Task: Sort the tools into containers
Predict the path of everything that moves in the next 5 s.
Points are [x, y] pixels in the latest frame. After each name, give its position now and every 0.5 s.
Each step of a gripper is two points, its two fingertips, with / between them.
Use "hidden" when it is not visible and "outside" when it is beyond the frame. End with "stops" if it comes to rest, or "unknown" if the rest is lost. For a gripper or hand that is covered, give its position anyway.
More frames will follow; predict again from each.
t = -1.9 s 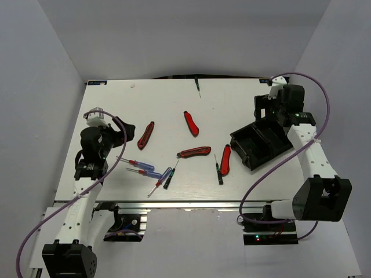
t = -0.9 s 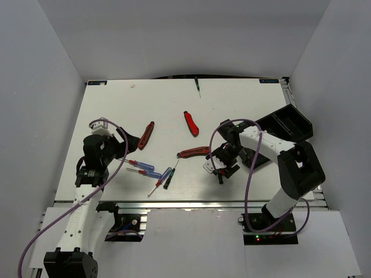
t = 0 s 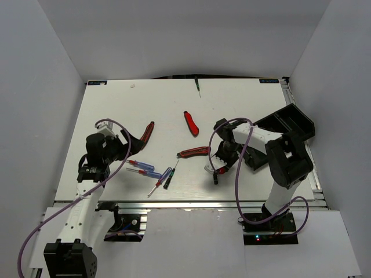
red utility knife: [228, 161] [217, 150] [226, 125] [245, 136] [252, 147] stops
red and black utility knife: [194, 152] [194, 152] [194, 152] [194, 152] [194, 152] [194, 151] [194, 149] [200, 137] [202, 131] [203, 126] [210, 123]
small black and green screwdriver: [214, 171] [202, 168] [196, 166] stops
robot's left gripper: [130, 147]/[143, 142] [138, 150]/[150, 145] [150, 154]/[163, 152] [167, 144]/[179, 149] [185, 146]/[193, 154] [189, 148]/[195, 157] [189, 147]/[193, 152] [196, 138]/[201, 141] [199, 128]/[205, 130] [200, 128]/[206, 129] [194, 128]/[206, 131]
robot's right gripper: [228, 166]/[222, 161] [219, 161]/[213, 156] [211, 128]/[211, 120] [243, 138]/[248, 134] [243, 136]/[253, 126] [240, 137]/[249, 126] [238, 138]/[246, 127] [228, 132]/[236, 127] [213, 117]/[221, 123] [206, 117]/[208, 119] [210, 118]/[212, 119]

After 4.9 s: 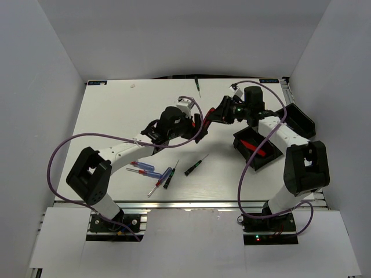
red and black utility knife: [205, 125] [231, 118] [244, 130] [252, 141] [253, 144] [253, 144] hidden [253, 144] stops
red utility knife: [191, 124] [191, 124] [191, 124] [191, 124] [191, 124] [191, 124] [193, 124] [198, 117] [225, 123] [246, 136] [255, 145]
robot's left gripper: [196, 129]/[207, 131] [172, 131]/[185, 133] [152, 134]/[167, 134] [147, 136]/[162, 136] [146, 137]/[161, 137] [140, 139]/[156, 138] [138, 143]/[154, 141] [140, 142]/[155, 140] [141, 138]/[157, 136] [142, 138]/[157, 137] [138, 141]/[154, 140]
robot's right gripper: [207, 118]/[209, 119] [230, 113]/[233, 111] [248, 126]/[251, 123] [247, 131]/[255, 122] [208, 130]/[215, 121] [186, 124]/[199, 117] [189, 122]/[194, 119] [187, 120]/[191, 117] [223, 127]/[226, 122] [246, 143]/[250, 139] [245, 145]/[254, 133]

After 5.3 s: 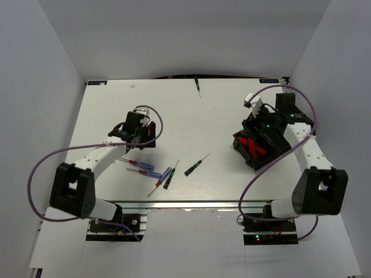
red and black utility knife: [146, 136] [146, 136] [146, 135] [150, 134] [173, 129] [185, 127] [187, 125] [191, 125] [229, 121] [257, 131] [262, 138]
robot's left gripper: [137, 142]/[153, 143] [141, 136]/[152, 139] [142, 136]/[148, 138] [148, 137]/[154, 138] [174, 132]/[178, 131] [185, 129]/[188, 128] [187, 126]/[189, 125] [182, 122]/[188, 119] [159, 120]/[172, 118] [146, 128]/[161, 126] [145, 133]/[160, 131]
robot's right gripper: [241, 133]/[251, 119] [233, 137]/[236, 124] [230, 141]/[233, 128] [214, 145]/[215, 134] [195, 121]/[203, 121] [181, 114]/[188, 116] [182, 112]/[184, 113] [186, 112]/[188, 113] [222, 114]/[227, 110] [251, 129]/[256, 124] [251, 132]/[255, 127]

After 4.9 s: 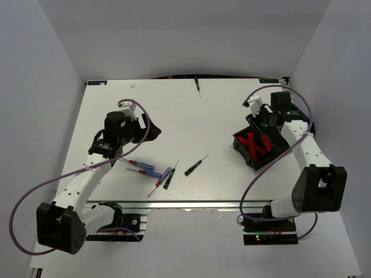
robot's left gripper: [145, 132]/[160, 130] [144, 134]/[160, 132] [144, 135]/[159, 133] [141, 137]/[156, 134] [141, 138]/[156, 133] [141, 137]/[157, 132] [141, 135]/[157, 130] [139, 132]/[155, 126] [138, 129]/[154, 123] [135, 127]/[151, 121] [130, 125]/[146, 120]
robot's right gripper: [252, 131]/[257, 126] [249, 137]/[259, 127] [239, 108]/[252, 99] [202, 95]/[215, 93] [196, 90]/[206, 90] [194, 87]/[202, 88] [197, 88]/[204, 88] [200, 90]/[204, 90] [200, 91]/[202, 91] [197, 94]/[199, 94] [198, 96]/[198, 96]

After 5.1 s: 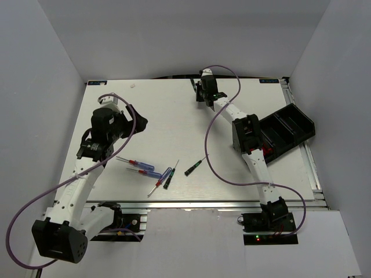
small black and green screwdriver: [195, 87] [196, 97] [199, 119] [197, 129] [193, 132] [193, 134] [194, 134] [194, 133] [195, 127] [201, 104] [273, 118]
robot's left gripper: [129, 125]/[146, 120] [128, 127]/[144, 121] [132, 130]/[147, 125] [131, 132]/[146, 127] [132, 141]/[146, 134] [132, 146]/[146, 139] [131, 150]/[144, 142] [132, 152]/[145, 144] [133, 156]/[144, 146] [140, 158]/[152, 150] [151, 158]/[163, 154]
robot's right gripper: [198, 96]/[198, 96] [200, 103]/[200, 103] [209, 134]/[212, 133] [200, 127]/[206, 123] [196, 130]/[201, 125] [186, 138]/[190, 133] [186, 138]/[190, 131] [187, 135]/[191, 127] [188, 133]/[189, 131] [193, 104]/[193, 102] [267, 117]/[269, 116]

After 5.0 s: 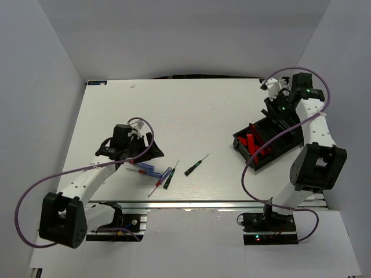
small black and green screwdriver: [273, 118] [278, 127] [277, 132] [275, 137] stops
small black and green screwdriver: [196, 166] [196, 166] [195, 165] [195, 165] [194, 159] [194, 131] [202, 119] [205, 114] [222, 109] [261, 111] [272, 119]
robot's left gripper: [151, 158]/[163, 154] [162, 160]/[172, 159] [177, 162]/[185, 163] [190, 168]/[197, 171] [193, 166]/[194, 167] [196, 132]/[197, 132] [203, 123]/[204, 123] [199, 121]/[206, 121] [183, 126]/[195, 129] [165, 157]/[178, 158] [164, 162]/[177, 163]
robot's right gripper: [267, 117]/[269, 116] [273, 126]/[275, 124] [264, 123]/[275, 112] [251, 127]/[258, 113] [246, 129]/[253, 116] [221, 123]/[224, 120] [196, 109]/[197, 108] [193, 108]/[193, 108] [214, 98]/[214, 98] [266, 107]/[266, 107] [268, 119]/[272, 117]

